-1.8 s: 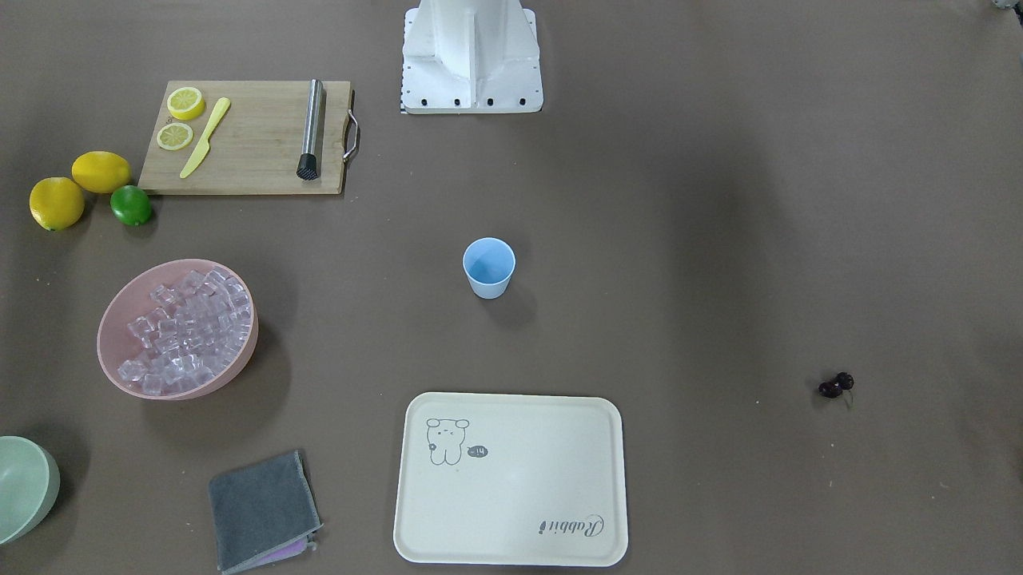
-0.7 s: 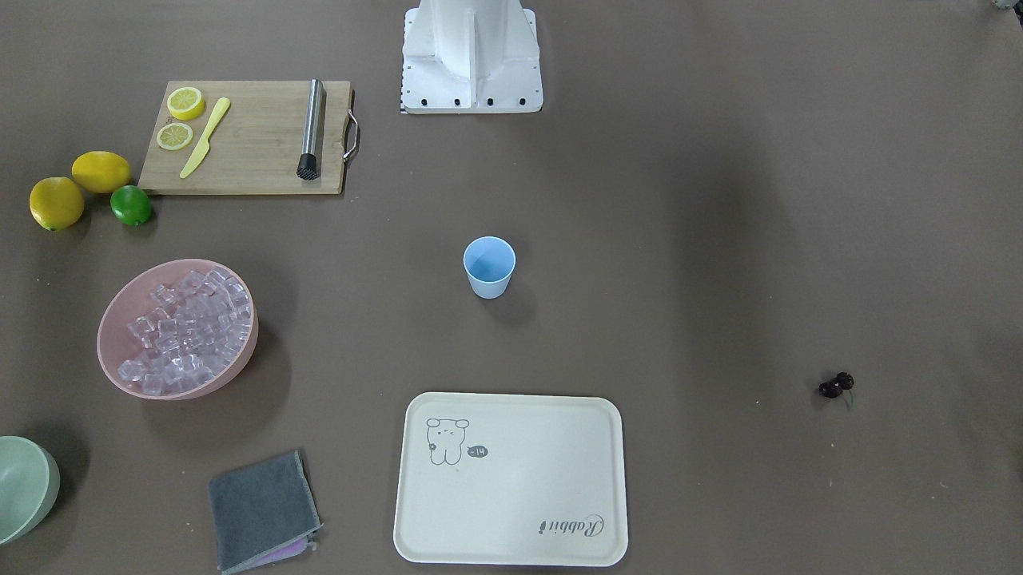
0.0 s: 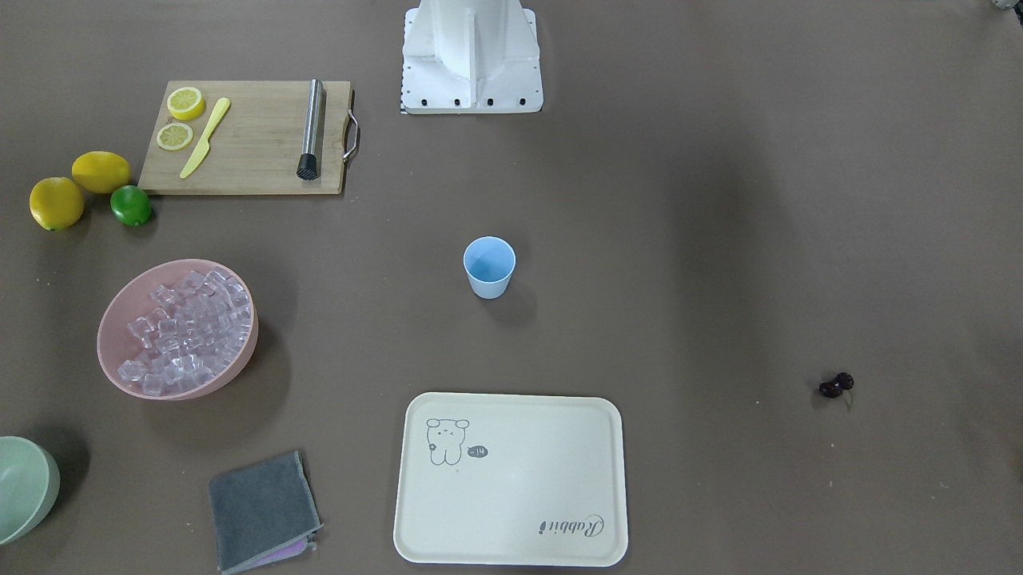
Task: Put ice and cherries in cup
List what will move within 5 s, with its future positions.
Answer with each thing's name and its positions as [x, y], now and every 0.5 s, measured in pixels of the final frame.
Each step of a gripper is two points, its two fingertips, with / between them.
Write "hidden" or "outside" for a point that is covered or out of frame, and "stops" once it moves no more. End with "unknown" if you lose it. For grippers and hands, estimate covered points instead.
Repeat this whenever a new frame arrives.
clear ice cube: [187, 364] [187, 364] [187, 364] [187, 364] [187, 364] [187, 364] [187, 364] [188, 365] [189, 365] [191, 360] [222, 338]
left gripper: outside [128, 321]/[42, 358] [167, 326]/[87, 358] [227, 334]/[157, 360] [228, 350]/[160, 376] [219, 356]/[154, 379] [210, 360]/[149, 382] [204, 363]/[153, 381] [203, 364]/[169, 376] [204, 358]/[181, 367] [236, 338]/[212, 347]

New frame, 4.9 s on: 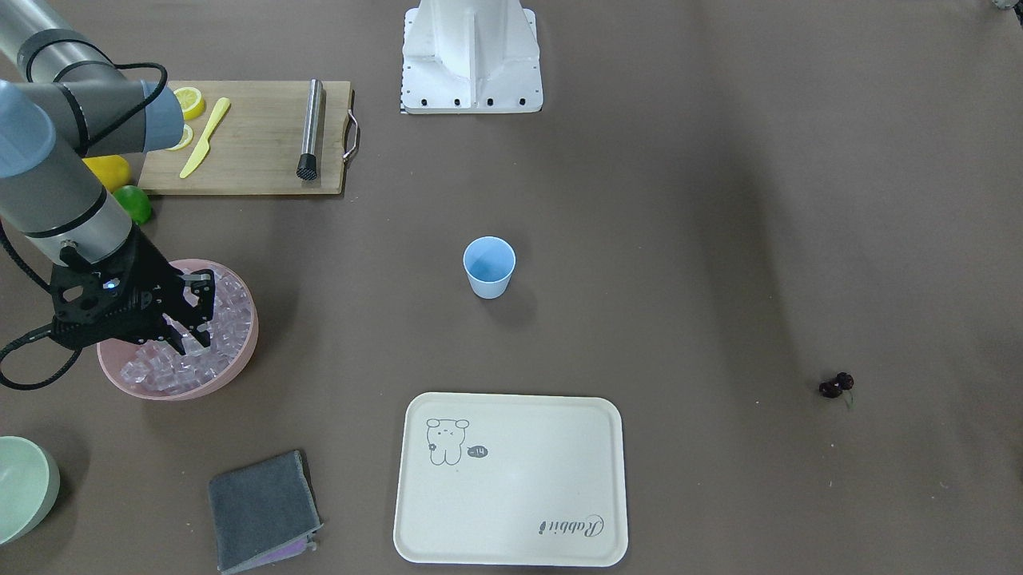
clear ice cube: [192, 343] [330, 317] [457, 292] [489, 272] stops
left gripper: [206, 343]/[182, 353] [343, 319]/[319, 325] [470, 296]/[446, 299] [500, 279]/[480, 283] [505, 271]/[477, 276] [510, 263]/[475, 270] [512, 257]/[469, 265] [369, 304]/[298, 325] [292, 333]/[213, 360] [249, 354]/[172, 382] [216, 368]/[143, 396]

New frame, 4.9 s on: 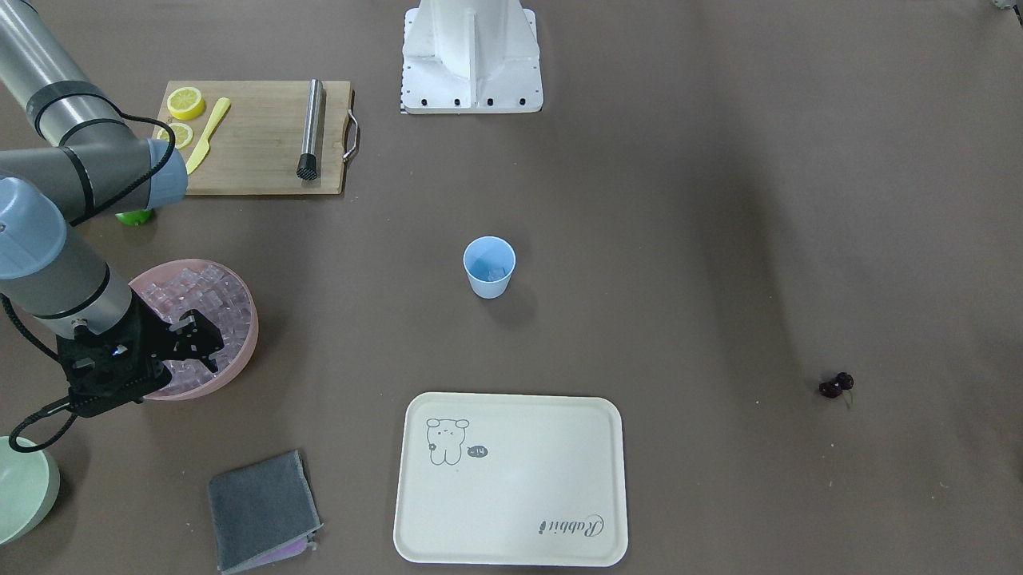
left gripper: [214, 371]/[141, 399] [224, 357]/[153, 385] [233, 343]/[166, 371] [235, 341]/[174, 370] [230, 348]/[172, 376] [223, 356]/[167, 384] [224, 360]/[166, 387] [226, 363]/[165, 389] [225, 366]/[162, 391] [221, 370]/[159, 393] [219, 373]/[163, 393]

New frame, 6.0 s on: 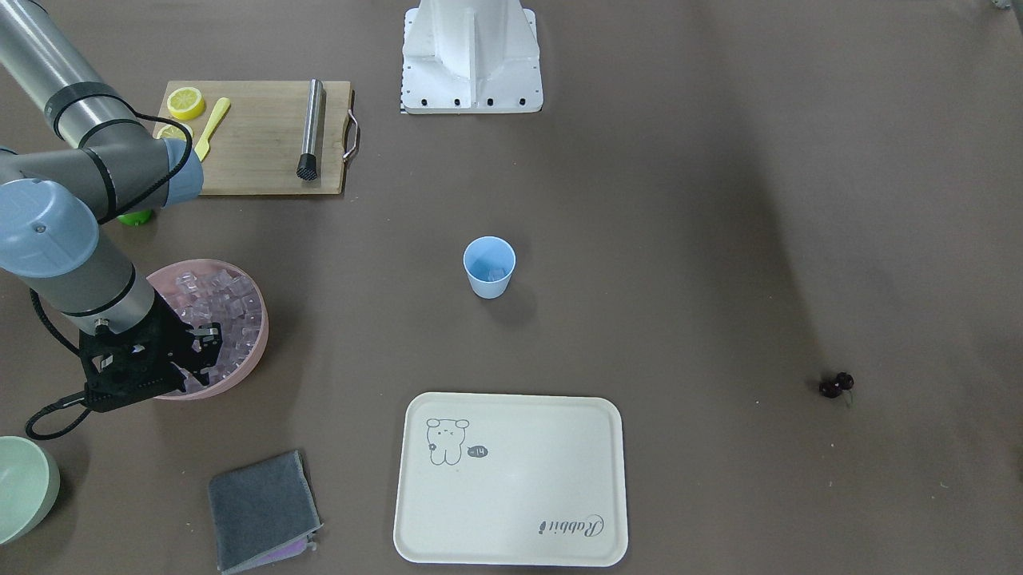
clear ice cube: [193, 382] [265, 350] [361, 317] [496, 281] [502, 270] [486, 265] [482, 259] [486, 251] [491, 266] stops
left gripper: [206, 382]/[182, 390] [278, 348]/[254, 356] [373, 316]/[349, 323] [507, 284]/[485, 289] [512, 273]/[492, 278] [497, 270]/[477, 275] [492, 264]/[472, 268] [495, 256]/[476, 259] [503, 253]/[462, 262] [426, 285]/[360, 303] [310, 315]/[233, 341]

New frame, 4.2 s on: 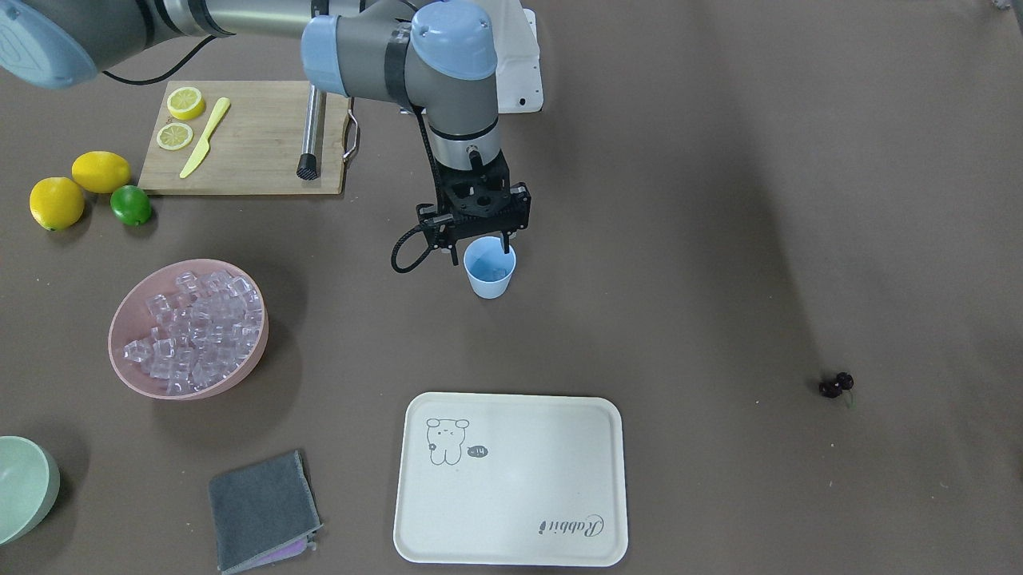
left gripper: [507, 252]/[456, 264] [367, 310]/[289, 333] [272, 315]/[196, 343] [232, 313]/[159, 341] [219, 316]/[149, 341] [212, 319]/[146, 343] [205, 321]/[144, 344] [199, 324]/[143, 345] [195, 326]/[145, 345] [194, 328]/[150, 344] [192, 330]/[155, 343]

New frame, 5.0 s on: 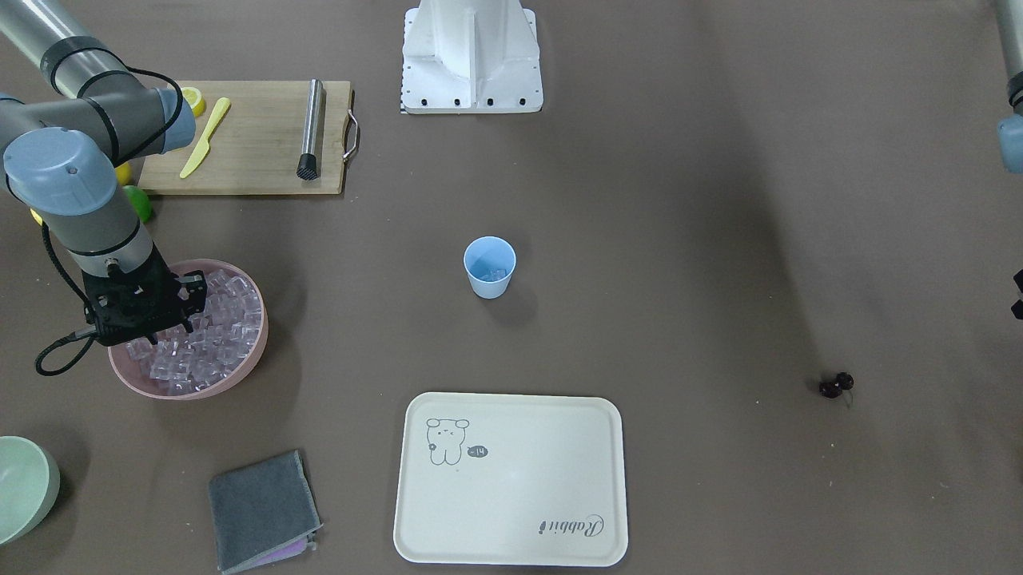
clear ice cube: [169, 334] [170, 334] [172, 333] [185, 326] [222, 309] [299, 287] [424, 261] [489, 252] [488, 257] [488, 263] [488, 267]
left gripper: [192, 331]/[155, 343] [188, 333]/[158, 342] [186, 333]/[161, 341] [199, 326]/[175, 334] [236, 311]/[211, 319] [313, 290]/[287, 298] [437, 265]/[411, 271] [501, 257]/[476, 262] [507, 256]/[466, 264] [512, 256]/[456, 265] [516, 256]/[448, 267]

